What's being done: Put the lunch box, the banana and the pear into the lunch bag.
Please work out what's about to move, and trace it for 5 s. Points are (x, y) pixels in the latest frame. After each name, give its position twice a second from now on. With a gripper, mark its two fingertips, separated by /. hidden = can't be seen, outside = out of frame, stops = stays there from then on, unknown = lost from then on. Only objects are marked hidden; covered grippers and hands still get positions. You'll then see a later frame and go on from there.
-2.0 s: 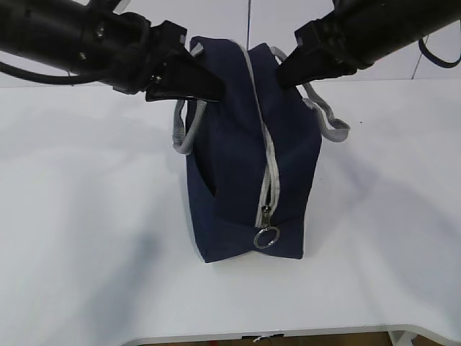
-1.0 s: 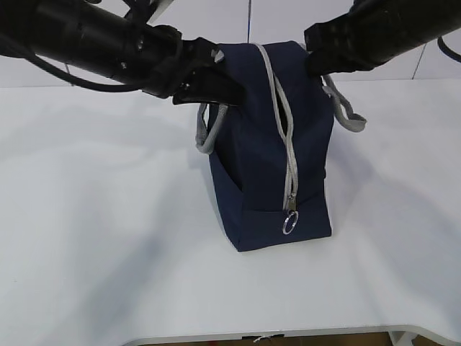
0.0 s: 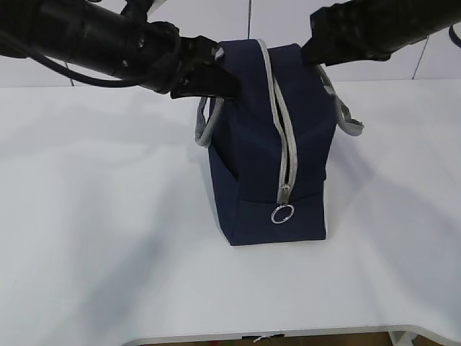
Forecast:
robot's right gripper: (301, 57)/(321, 57) (331, 30)/(354, 27) (345, 141)/(362, 129) (346, 240)/(358, 215) (316, 257)/(323, 223) (299, 249)/(306, 220) (295, 234)/(303, 211) (278, 240)/(285, 217) (267, 224)/(273, 201) (265, 228)/(271, 205) (264, 210)/(267, 198)

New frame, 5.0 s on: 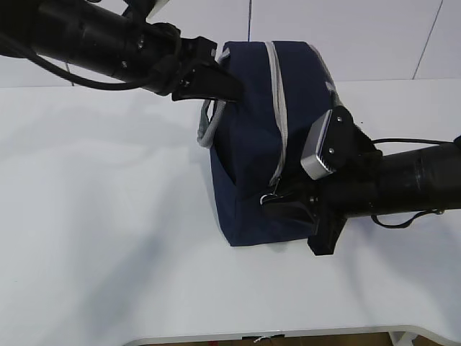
robot's left gripper: (241, 92)/(242, 92) (241, 92)/(242, 92) (242, 92)/(242, 91) (242, 92)/(242, 91) (242, 92)/(242, 91) (242, 91)/(242, 91) (242, 91)/(242, 91) (233, 96)/(254, 89) (228, 64)/(251, 59) (206, 108)/(228, 110) (224, 158)/(246, 171)
robot's right gripper: (263, 211)/(267, 198) (267, 211)/(270, 199) (271, 215)/(274, 203) (274, 215)/(277, 203) (277, 204)/(277, 203) (286, 220)/(286, 219) (293, 216)/(294, 215) (292, 218)/(292, 217) (295, 225)/(295, 224) (293, 227)/(294, 226) (292, 229)/(293, 228)

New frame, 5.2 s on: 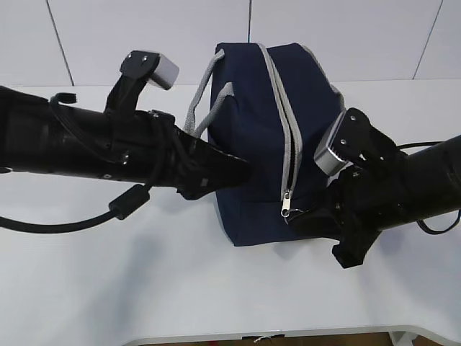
robot's left gripper: (229, 161)/(251, 174) (237, 161)/(256, 173) (246, 167)/(246, 167) (246, 167)/(246, 167) (246, 167)/(246, 167) (247, 167)/(247, 167) (248, 164)/(248, 164) (248, 164)/(248, 164) (248, 164)/(248, 164) (248, 164)/(248, 164) (244, 176)/(244, 176)
robot's right gripper: (292, 230)/(292, 229) (291, 231)/(292, 230) (292, 231)/(292, 230) (304, 211)/(304, 210) (305, 183)/(305, 182) (297, 136)/(298, 136) (295, 83)/(296, 83) (269, 47)/(270, 47) (264, 27)/(265, 27) (252, 30)/(253, 30) (250, 30)/(251, 30)

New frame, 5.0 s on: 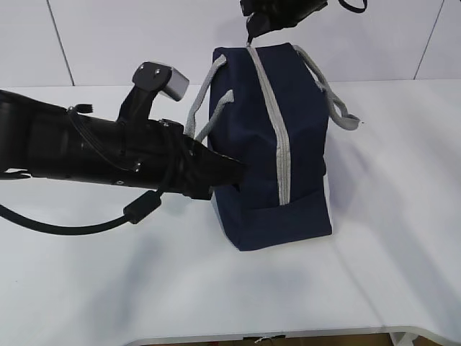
navy and white lunch bag: (269, 145) (257, 143) (244, 142) (236, 132) (238, 141) (238, 144) (237, 144) (235, 144) (234, 145) (232, 146) (219, 146)
robot's left gripper: (244, 176)/(244, 176) (242, 177)/(242, 177) (192, 150)/(192, 150) (168, 108)/(168, 108) (161, 104)/(161, 104) (159, 104)/(159, 104) (155, 104)/(155, 104) (155, 104)/(155, 104) (150, 105)/(150, 105) (145, 105)/(145, 105) (132, 105)/(132, 105)
robot's right gripper: (250, 30)/(251, 30) (253, 35)/(253, 35) (277, 63)/(278, 63) (277, 61)/(277, 61) (309, 102)/(310, 102) (327, 107)/(328, 107) (328, 86)/(329, 86) (349, 86)/(350, 87) (352, 99)/(353, 99) (348, 112)/(349, 113) (322, 133)/(323, 133)

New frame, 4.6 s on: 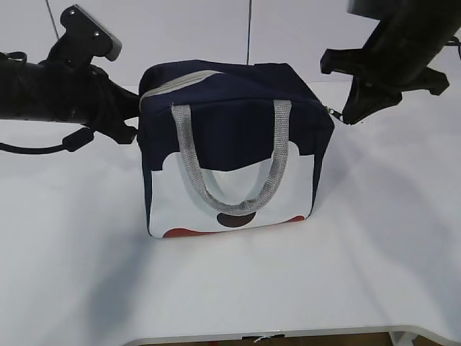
navy and white lunch bag: (232, 146) (216, 145) (206, 145) (202, 144) (197, 143) (192, 142) (189, 142) (188, 143) (188, 144) stops
robot's left gripper: (144, 105)/(144, 105) (126, 105)/(126, 105) (123, 106)/(123, 106) (131, 88)/(150, 108) (181, 45)/(197, 83) (225, 88)/(233, 125) (218, 103)/(219, 106) (213, 98)/(213, 100) (214, 99)/(215, 101) (211, 96)/(211, 98) (210, 96)/(210, 98)
robot's right gripper: (346, 118)/(348, 118) (316, 134)/(317, 134) (304, 137)/(305, 137) (286, 132)/(287, 133) (275, 134)/(276, 134) (273, 136)/(274, 136) (275, 140)/(275, 141) (300, 136)/(301, 137) (303, 147)/(304, 147) (296, 160)/(297, 160) (294, 165)/(294, 165)

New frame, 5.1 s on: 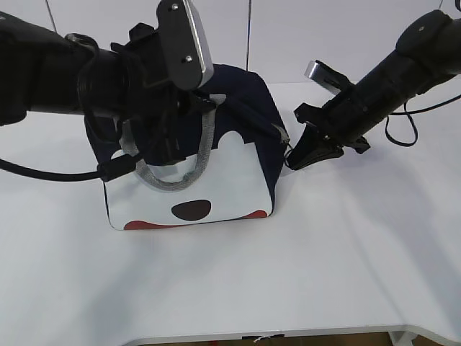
robot's left gripper: (210, 96)/(210, 98) (211, 97)/(212, 99) (224, 103)/(225, 109) (227, 91)/(232, 122) (211, 27)/(221, 66) (210, 31)/(222, 68) (73, 95)/(78, 133) outside outside stops
robot's right gripper: (293, 166)/(294, 167) (294, 159)/(302, 160) (301, 137)/(314, 130) (311, 104)/(320, 88) (327, 72)/(336, 53) (352, 6)/outside outside outside outside outside outside

